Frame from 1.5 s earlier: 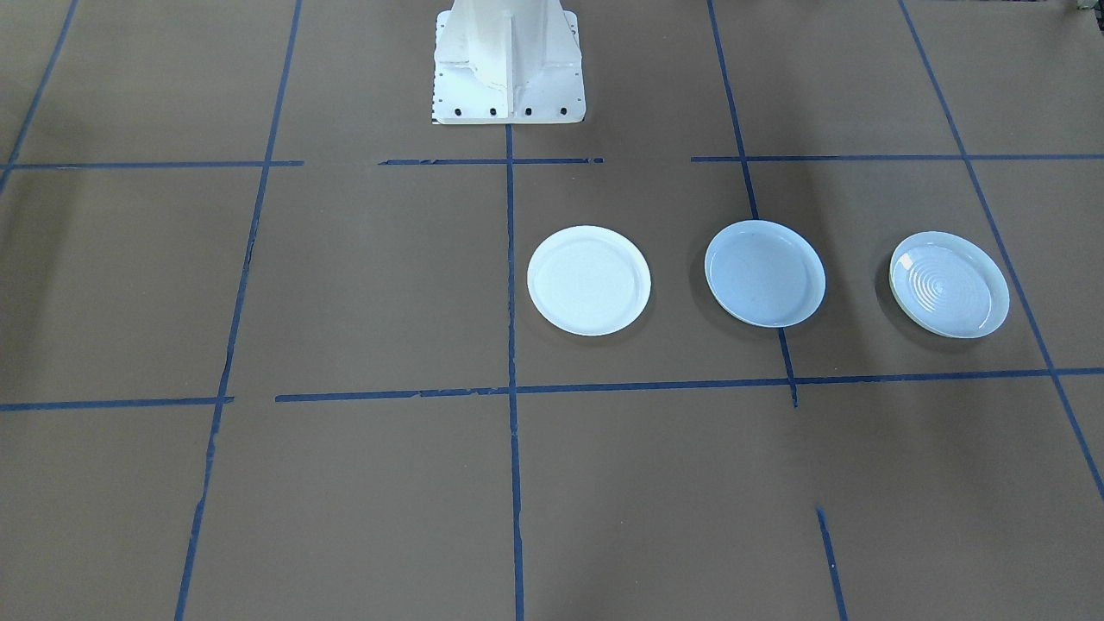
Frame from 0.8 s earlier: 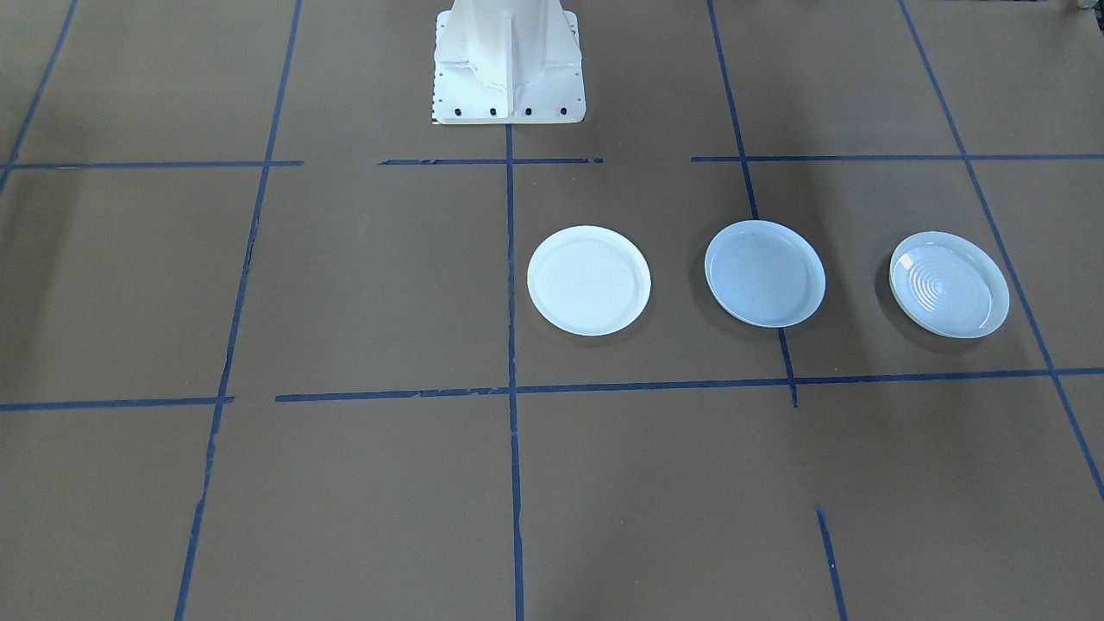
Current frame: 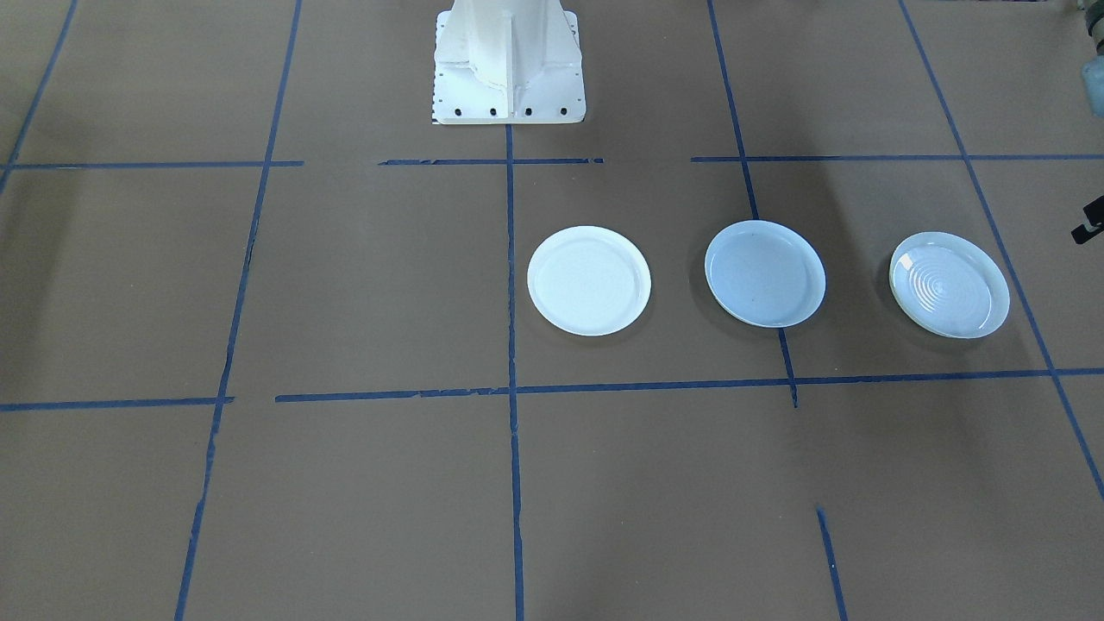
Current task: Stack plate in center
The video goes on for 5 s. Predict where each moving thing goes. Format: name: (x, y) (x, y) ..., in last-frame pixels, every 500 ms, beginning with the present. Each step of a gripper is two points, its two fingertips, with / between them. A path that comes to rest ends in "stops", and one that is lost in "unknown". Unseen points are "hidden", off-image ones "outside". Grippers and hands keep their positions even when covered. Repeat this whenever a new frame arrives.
light blue plate: (949, 285) (949, 285) (949, 285) (948, 283) (947, 281) (916, 261) (877, 264) (837, 273) (801, 275) (769, 274) (768, 274)
black robot gripper: (1073, 233)/(1080, 243) (1032, 247)/(1039, 258) (990, 261)/(997, 272) (985, 268)/(992, 277) (988, 272)/(993, 281) (964, 255)/(967, 264) (923, 254)/(928, 262) (881, 256)/(885, 265) (843, 256)/(848, 264) (807, 255)/(812, 262) (733, 248)/(739, 256)

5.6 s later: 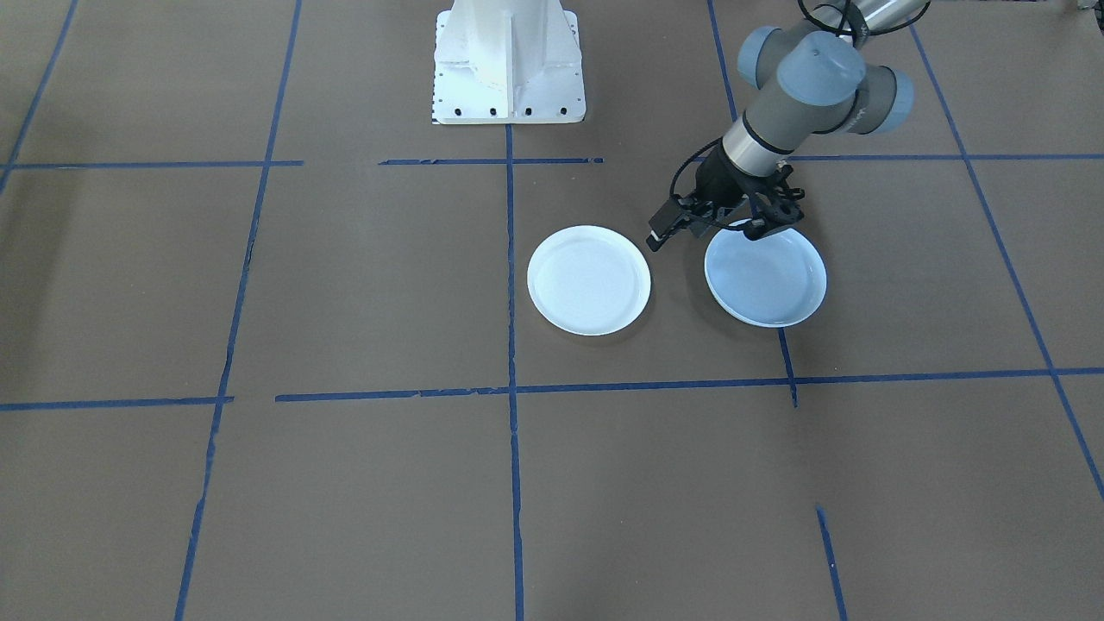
white plate: (588, 279) (585, 281) (584, 283) (590, 280) (612, 275) (698, 259) (761, 251) (770, 262) (771, 267) stops
black robot gripper: (649, 240)/(656, 250) (636, 252)/(642, 261) (625, 263)/(631, 270) (635, 255)/(641, 263) (660, 247)/(666, 255) (748, 238)/(754, 246) (813, 235)/(818, 243) (822, 246)/(827, 253) (873, 243)/(878, 251) (946, 232)/(952, 241) (1019, 221)/(1026, 232)

